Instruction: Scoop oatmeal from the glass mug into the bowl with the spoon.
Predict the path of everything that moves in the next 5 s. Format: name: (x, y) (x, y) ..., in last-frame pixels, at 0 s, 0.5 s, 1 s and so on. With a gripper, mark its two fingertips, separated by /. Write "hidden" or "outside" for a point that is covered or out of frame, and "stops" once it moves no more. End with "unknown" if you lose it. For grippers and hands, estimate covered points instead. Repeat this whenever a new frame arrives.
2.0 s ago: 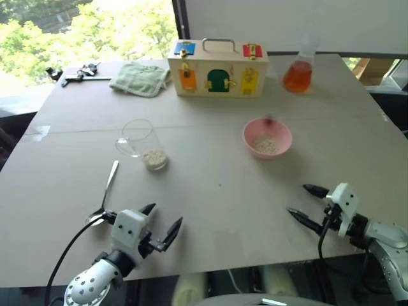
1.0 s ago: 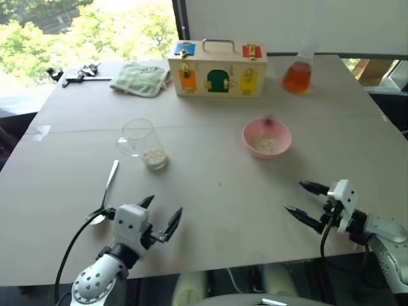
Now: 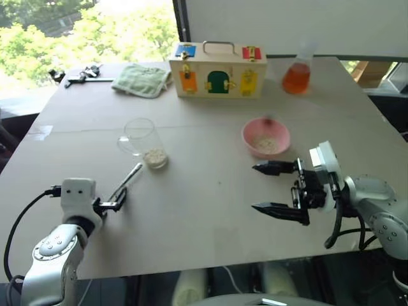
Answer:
metal spoon: (113, 193) (108, 200) (148, 210) (202, 194) (212, 190) (214, 191) (240, 164) (232, 130) (209, 103) (187, 76) (177, 77)
glass mug: (144, 145) (138, 149) (141, 147) (137, 148) (137, 148) (136, 148) (136, 148) (136, 148) (138, 144) (141, 140) (170, 141)
spoonful of oatmeal: (154, 157) (149, 161) (152, 160) (149, 161) (148, 161) (147, 161) (147, 161) (147, 161) (149, 157) (150, 154) (178, 155)
left gripper: (91, 191)/(126, 187) (108, 193)/(114, 193) (150, 202)/(155, 204) (204, 187)/(208, 191) (213, 184)/(218, 187) (211, 178)/(221, 187) (98, 151)/(135, 156) (86, 149)/(119, 152) (101, 138)/(120, 143) (115, 127)/(120, 135) (148, 128)/(152, 135)
right gripper: (252, 167)/(251, 205) (254, 166)/(251, 204) (243, 166)/(234, 192) (220, 181)/(207, 189) (215, 165)/(209, 167) (220, 164)/(215, 165) (251, 138)/(247, 140) (242, 100)/(238, 103) (215, 70)/(211, 73) (188, 40)/(184, 43) (173, 42)/(170, 45)

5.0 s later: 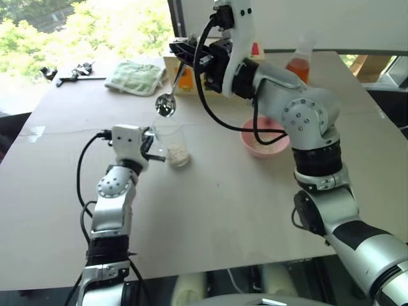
metal spoon: (177, 77) (184, 108) (205, 84) (208, 110) (210, 128) (215, 126) (219, 121) (219, 124) (228, 122) (238, 113) (243, 108)
glass mug: (170, 141) (191, 141) (194, 140) (198, 139) (201, 138) (203, 136) (204, 136) (205, 136) (208, 136) (214, 134) (215, 131)
spoonful of oatmeal: (178, 155) (198, 156) (198, 153) (200, 152) (200, 150) (201, 147) (202, 142) (201, 142) (205, 138) (212, 126) (216, 119)
left gripper: (148, 128)/(152, 135) (175, 115)/(180, 124) (183, 117)/(186, 123) (188, 114)/(190, 119) (192, 111)/(195, 115) (194, 111)/(198, 113) (195, 110)/(198, 113) (196, 110)/(198, 113) (198, 110)/(201, 113) (200, 108)/(203, 110) (198, 107)/(201, 110)
right gripper: (173, 42)/(170, 45) (183, 88)/(179, 91) (210, 56)/(206, 59) (210, 88)/(206, 90) (211, 108)/(208, 111) (219, 105)/(215, 108) (224, 98)/(220, 100) (230, 100)/(226, 103) (245, 100)/(241, 103) (258, 94)/(254, 96) (265, 89)/(261, 92)

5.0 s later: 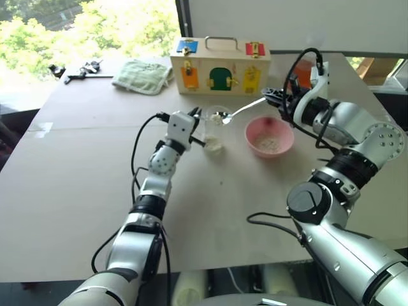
metal spoon: (243, 108) (244, 107) (265, 100) (295, 114) (293, 124) (285, 114) (263, 113) (242, 111) (230, 115) (227, 121) (224, 126)
spoonful of oatmeal: (216, 119) (217, 117) (238, 108) (270, 119) (268, 137) (265, 143) stops
left gripper: (198, 107)/(201, 110) (200, 106)/(203, 109) (202, 105)/(205, 107) (203, 103)/(207, 106) (202, 103)/(205, 106) (201, 103)/(205, 105) (200, 104)/(203, 107) (199, 106)/(202, 108) (191, 113)/(198, 117) (177, 125)/(194, 134) (163, 138)/(189, 150)
right gripper: (265, 89)/(261, 92) (266, 89)/(263, 92) (292, 82)/(288, 85) (322, 98)/(319, 102) (310, 104)/(307, 107) (291, 92)/(287, 95) (271, 90)/(267, 93) (251, 88)/(247, 91) (249, 94)/(243, 98) (267, 109)/(258, 115) (286, 124)/(273, 132)

